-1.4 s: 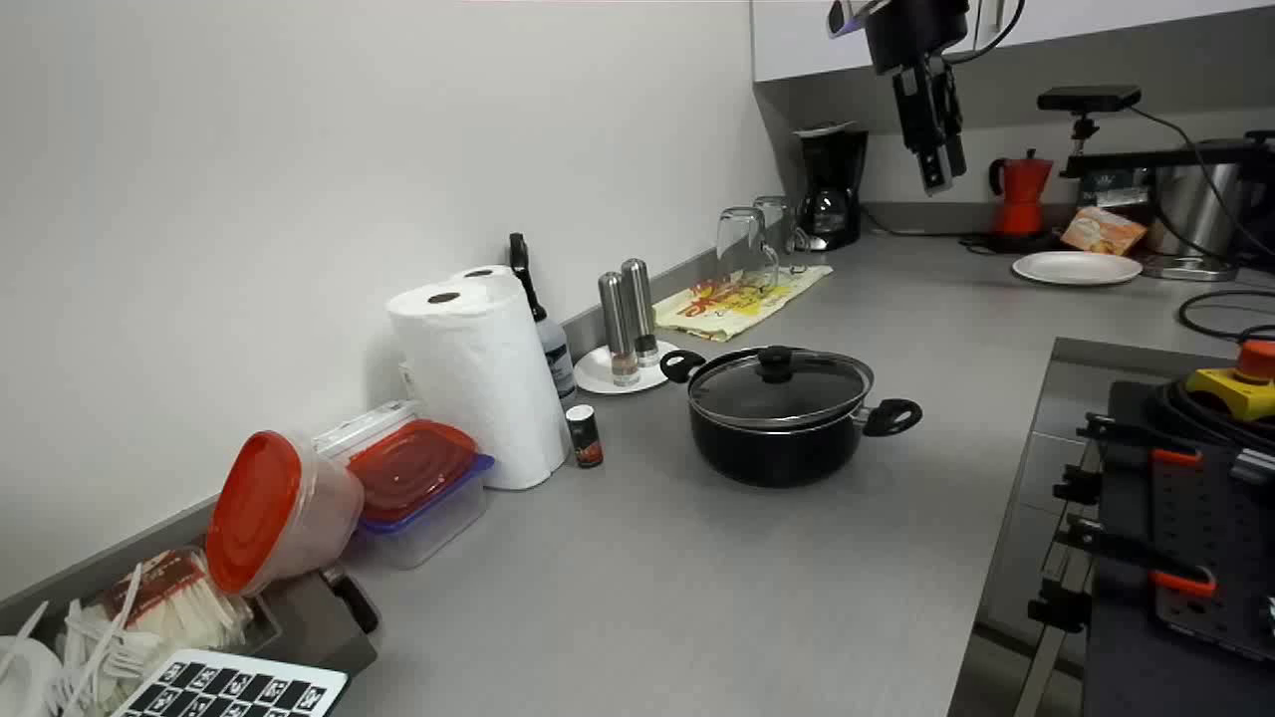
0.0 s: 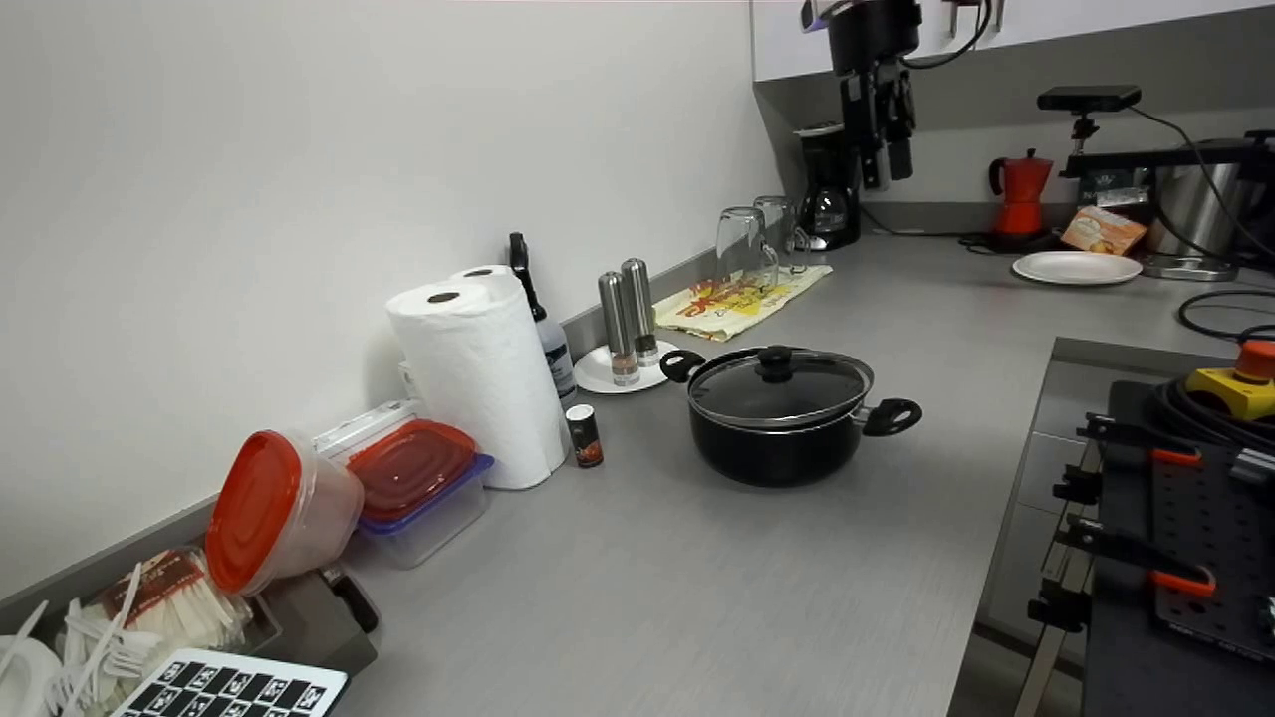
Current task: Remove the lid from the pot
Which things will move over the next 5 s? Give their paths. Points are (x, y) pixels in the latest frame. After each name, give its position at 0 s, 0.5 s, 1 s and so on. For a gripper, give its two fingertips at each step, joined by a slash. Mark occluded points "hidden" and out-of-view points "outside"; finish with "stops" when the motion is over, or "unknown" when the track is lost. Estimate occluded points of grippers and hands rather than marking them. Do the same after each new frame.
glass pot lid with black knob: (779, 386) (779, 386) (779, 386) (779, 386) (779, 386) (779, 386) (779, 386) (779, 386) (779, 386) (747, 368) (705, 343)
gripper: (902, 179)/(877, 195) (806, 212)/(767, 228) (783, 259)/(741, 278) (802, 288)/(762, 310) (801, 313)/(759, 333) (780, 323)/(735, 340) (791, 335)/(746, 354) (794, 345)/(751, 364) (787, 355)/(763, 366) (776, 346)/(752, 355) (719, 296)/(695, 305)

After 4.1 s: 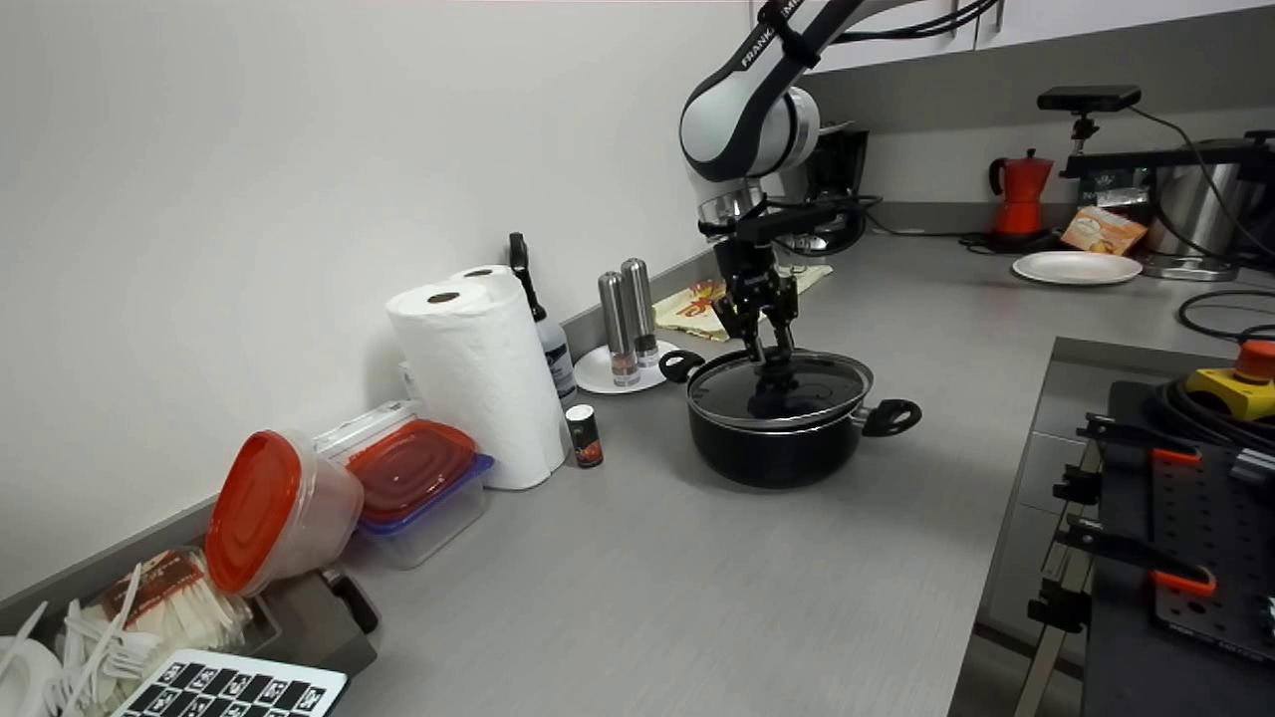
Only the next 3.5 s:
glass pot lid with black knob: (779, 386) (736, 361) (693, 337) (658, 411) (636, 513) (629, 560) (628, 591) (629, 606)
gripper: (787, 355)/(763, 366) (762, 332)/(738, 342) (705, 297)/(681, 308) (664, 360)/(642, 381) (641, 455)/(620, 482) (635, 505)/(614, 534) (633, 537)/(611, 568) (633, 550)/(613, 583)

